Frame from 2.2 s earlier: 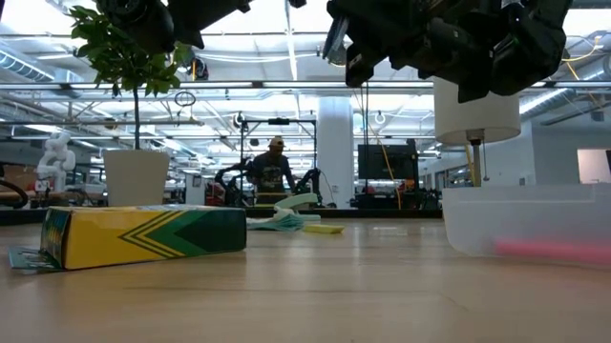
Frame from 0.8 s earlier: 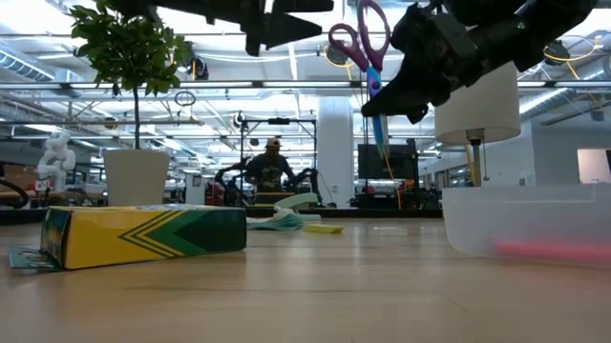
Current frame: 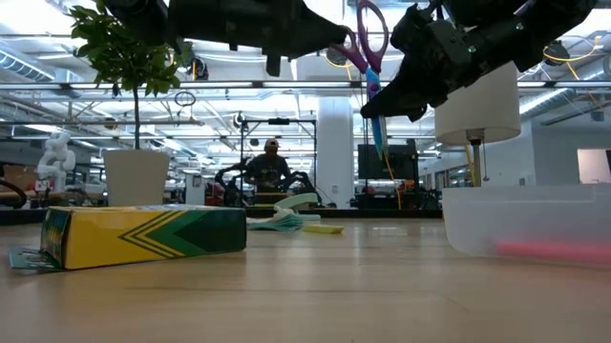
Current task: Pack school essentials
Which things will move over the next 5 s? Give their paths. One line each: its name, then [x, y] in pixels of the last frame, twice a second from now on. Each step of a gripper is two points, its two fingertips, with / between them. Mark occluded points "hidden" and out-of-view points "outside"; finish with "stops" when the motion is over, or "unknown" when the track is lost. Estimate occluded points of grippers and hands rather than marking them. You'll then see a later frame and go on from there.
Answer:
purple-handled scissors with blue blades: [368, 66] [376, 5] [395, 4] [398, 5] [385, 8] [382, 9] [410, 2] [434, 11] [441, 10] [446, 7] [451, 5]
robot's left gripper: [346, 36]/[347, 34] outside outside outside outside outside [360, 8]/outside outside outside outside outside
robot's right gripper: [361, 125]/[361, 127] [390, 86]/[383, 104] [411, 67]/[399, 87] [405, 68]/[396, 83] [399, 67]/[398, 69] [399, 67]/[398, 68] [411, 35]/[410, 35] [418, 25]/[417, 26] [426, 21]/[424, 23] [430, 16]/[428, 19] outside/[404, 43]

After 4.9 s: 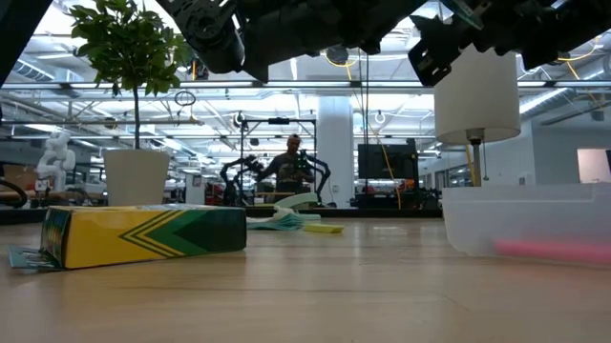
purple-handled scissors with blue blades: [453, 5] [447, 6] hidden hidden hidden hidden [520, 33] [547, 118] [576, 177] [593, 199] hidden
robot's left gripper: outside outside outside [418, 24]/[417, 4] [367, 51]/[369, 38] [337, 73]/[343, 63] [347, 24]/[355, 5] [357, 2]/outside outside outside outside
robot's right gripper: [440, 0]/[409, 38] [436, 1]/[401, 48] [428, 28]/[426, 31] [437, 24]/[437, 24] [472, 7]/[472, 7] [541, 17]/[541, 17] outside outside outside outside outside

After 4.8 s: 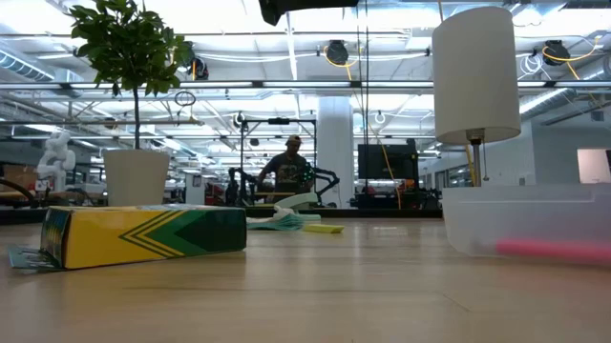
translucent plastic container: [535, 224] [535, 224] [535, 224] [534, 224] [528, 224] [519, 224] [519, 224] [520, 224] [525, 224] stops
pink marker: [556, 251] [556, 251] [556, 251] [555, 250] [547, 249] [538, 249] [538, 249] [540, 249] [545, 249] stops

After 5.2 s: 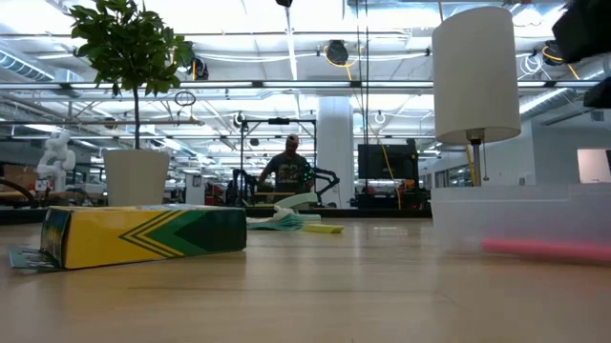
purple-handled scissors with blue blades: hidden hidden hidden hidden [582, 221] [572, 228] [565, 232] stops
pink marker: [547, 249] [551, 249] [557, 243] [559, 240] [555, 239] [556, 246] stops
robot's left gripper: outside outside outside outside outside outside [311, 56]/[319, 37] [206, 108]/[207, 81] [154, 161]/[150, 141] [140, 206]/[146, 214] [133, 229]/[143, 249]
robot's right gripper: outside outside outside outside outside outside [593, 65]/[552, 80] [561, 69]/[519, 81] [569, 94]/[525, 102] stops

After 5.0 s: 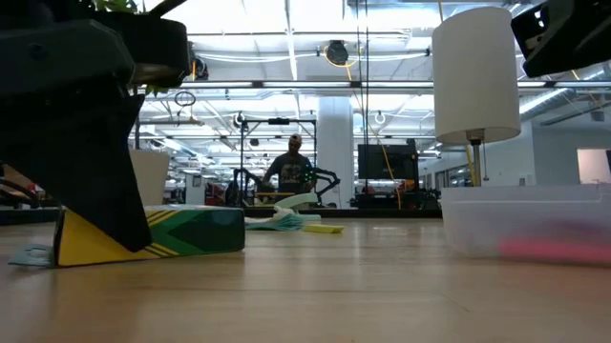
yellow and green crayon box: [146, 234] [148, 234] [160, 233] [190, 217] [268, 164] [363, 92] [415, 48] [446, 36] [446, 40] [432, 49] [421, 42]
robot's left gripper: [133, 229]/[143, 249] [119, 247]/[128, 270] [122, 249]/[129, 270] [160, 225]/[167, 237] [233, 196]/[246, 198] [339, 107]/[361, 92] [390, 70]/[419, 48] [419, 69]/[454, 36] [425, 68]/[460, 17] [401, 81]/[437, 55] [388, 60]/[416, 61]
robot's right gripper: [571, 90]/[526, 99] [571, 87]/[525, 96] [571, 87]/[525, 96] [571, 86]/[525, 96] [571, 86]/[525, 95] [586, 66]/[536, 78] outside/[576, 15] outside/[561, 0] [599, 14]/outside outside outside/[455, 46]

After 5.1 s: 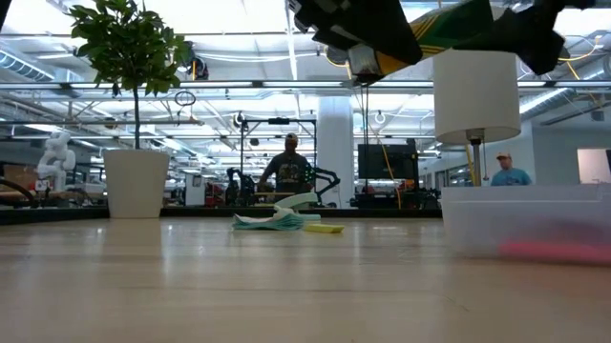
yellow and green crayon box: [420, 40] [417, 42] [418, 42] [419, 43] [421, 45] [449, 64] [523, 63] [563, 76] hidden hidden [601, 206]
robot's left gripper: [388, 58]/[416, 59] [387, 60]/[415, 62] [385, 59]/[410, 65] [384, 55]/[410, 62] [383, 53]/[417, 57] [395, 43]/[435, 38] [397, 45]/[436, 37] [400, 46]/[441, 33] [404, 45]/[448, 29] [410, 42]/[454, 22] [410, 42]/[454, 22]
robot's right gripper: [451, 10]/[451, 63] [433, 24]/[434, 75] [430, 39]/[431, 67] [431, 40]/[431, 66] [432, 40]/[432, 66] [440, 50]/[439, 70] [470, 50]/[465, 69] [582, 81]/[571, 103] outside outside outside

